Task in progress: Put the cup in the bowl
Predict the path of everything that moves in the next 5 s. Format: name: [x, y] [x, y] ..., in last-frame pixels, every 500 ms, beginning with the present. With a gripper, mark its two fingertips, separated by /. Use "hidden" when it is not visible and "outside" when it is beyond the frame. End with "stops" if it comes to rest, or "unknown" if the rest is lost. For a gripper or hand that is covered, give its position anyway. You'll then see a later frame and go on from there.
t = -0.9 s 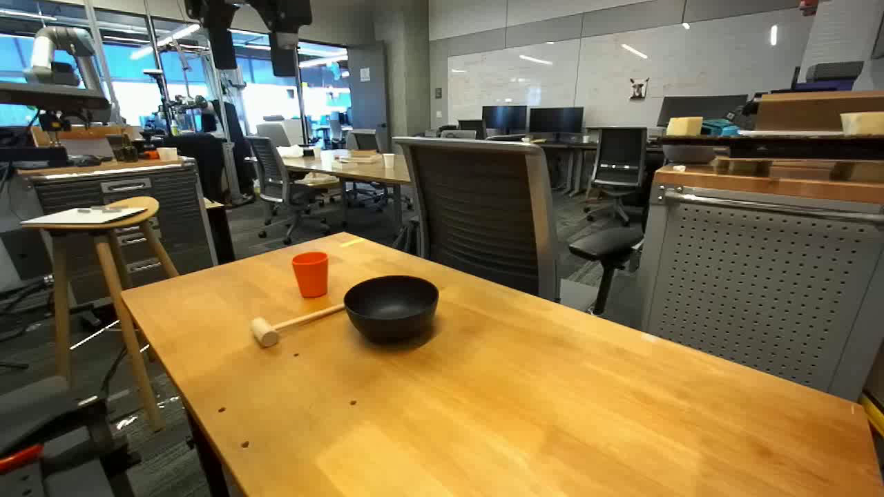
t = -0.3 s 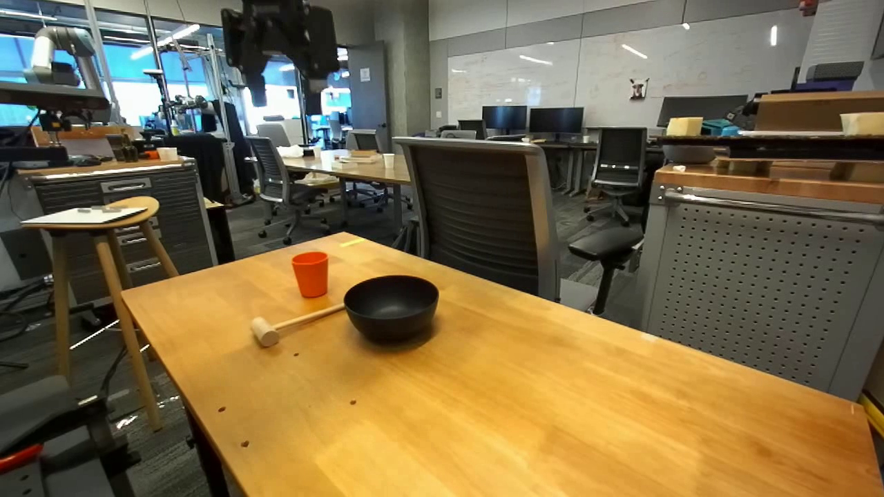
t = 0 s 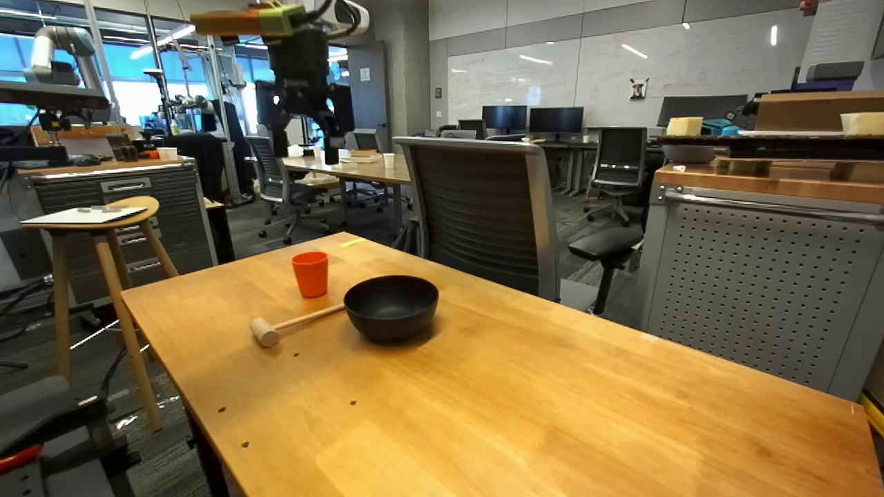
orange cup: [311, 273] [311, 273] [311, 273] [311, 273] [311, 273] [311, 273] [316, 267] [373, 213] [373, 240] [374, 266] [375, 290]
gripper: [332, 164]/[285, 159] [336, 223]/[296, 214] [352, 247]/[315, 239] [353, 270]/[317, 259] [341, 276]/[308, 265] [329, 273]/[316, 269] [328, 270]/[326, 269] [392, 204]/[390, 204] [422, 230]/[420, 229] [400, 269]/[398, 268] [384, 289]/[382, 288]

